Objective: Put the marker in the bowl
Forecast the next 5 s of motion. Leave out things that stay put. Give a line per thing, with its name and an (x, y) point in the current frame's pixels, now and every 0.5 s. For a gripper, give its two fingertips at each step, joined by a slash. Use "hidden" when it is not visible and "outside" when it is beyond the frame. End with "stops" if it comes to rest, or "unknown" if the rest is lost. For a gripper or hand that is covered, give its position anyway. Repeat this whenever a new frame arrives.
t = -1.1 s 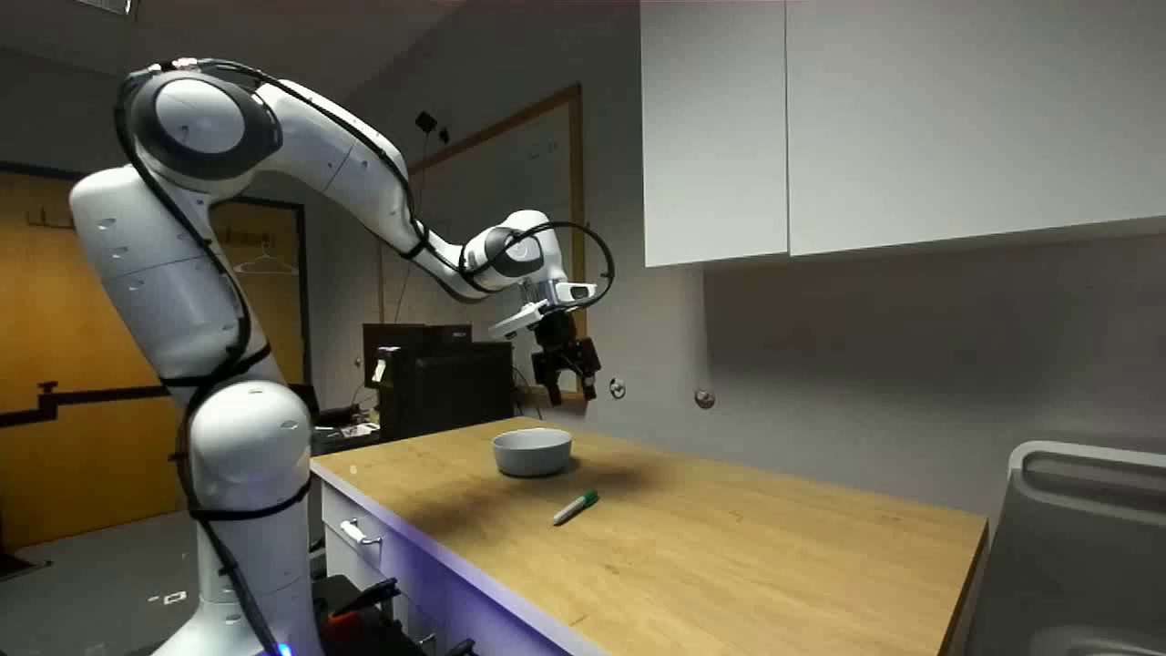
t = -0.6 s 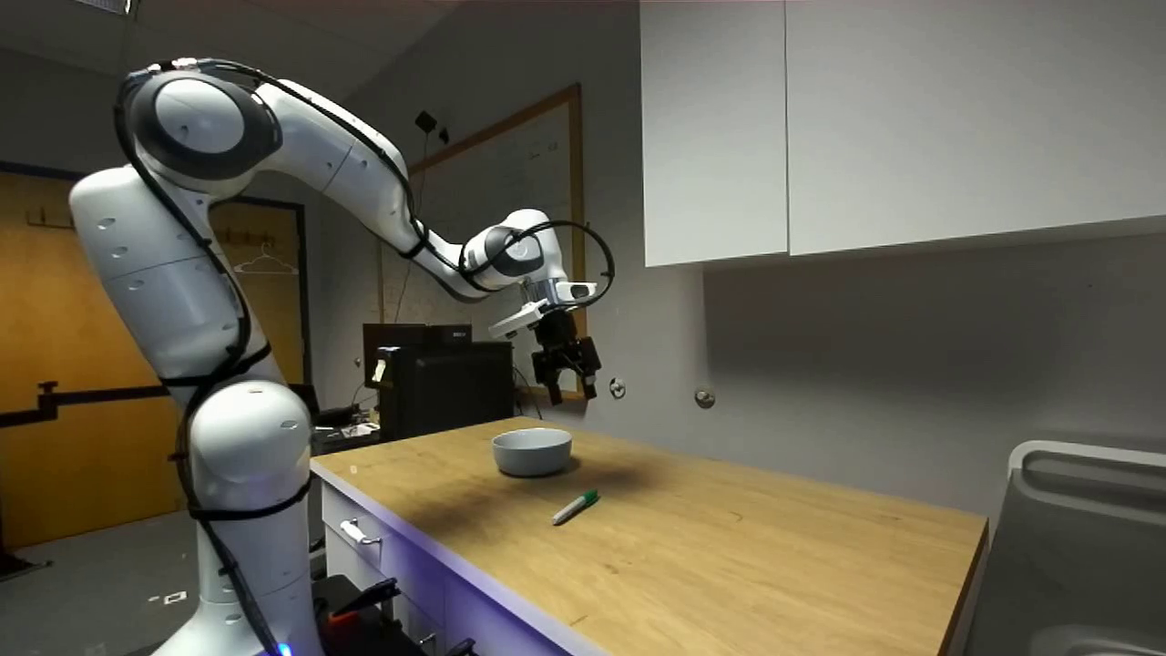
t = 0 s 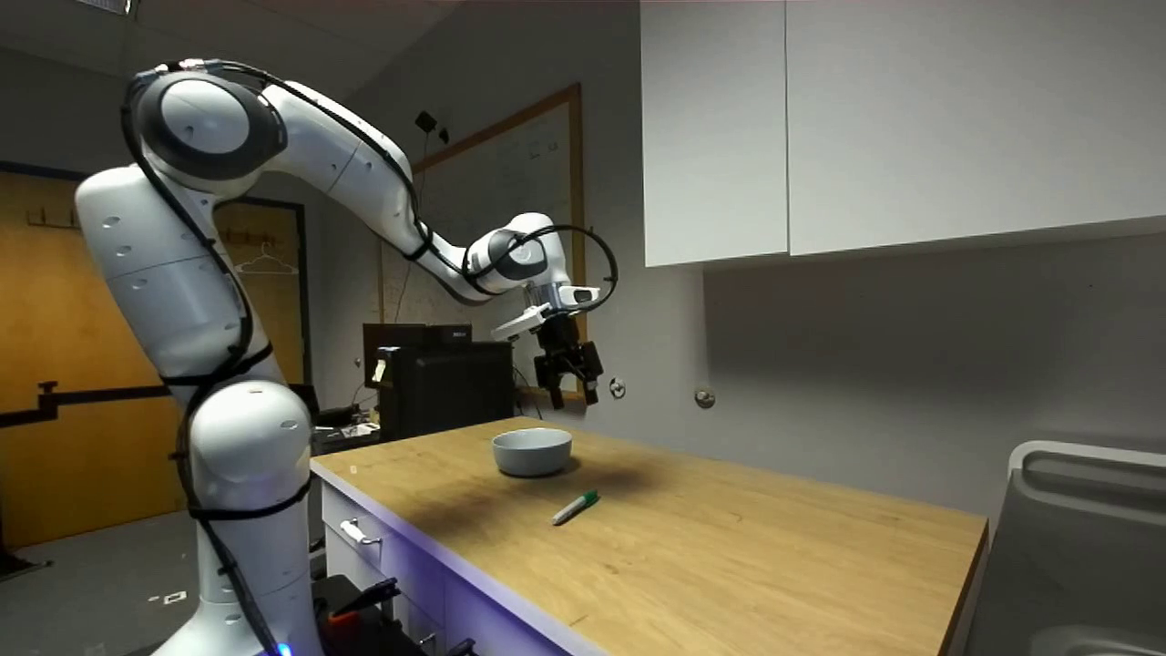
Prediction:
green-capped marker: (576, 508) (576, 508) (576, 508) (576, 508) (578, 501) (588, 474) (594, 449) (577, 438) (561, 427) (552, 421) hidden
gripper: (594, 401)/(562, 406) (607, 437)/(574, 439) (614, 480)/(577, 475) (612, 507)/(575, 499) (602, 508)/(584, 504) (605, 500)/(596, 499) (610, 440)/(604, 441) (585, 409)/(582, 410) (565, 399)/(562, 400) (568, 431)/(563, 431) (567, 437)/(552, 439)

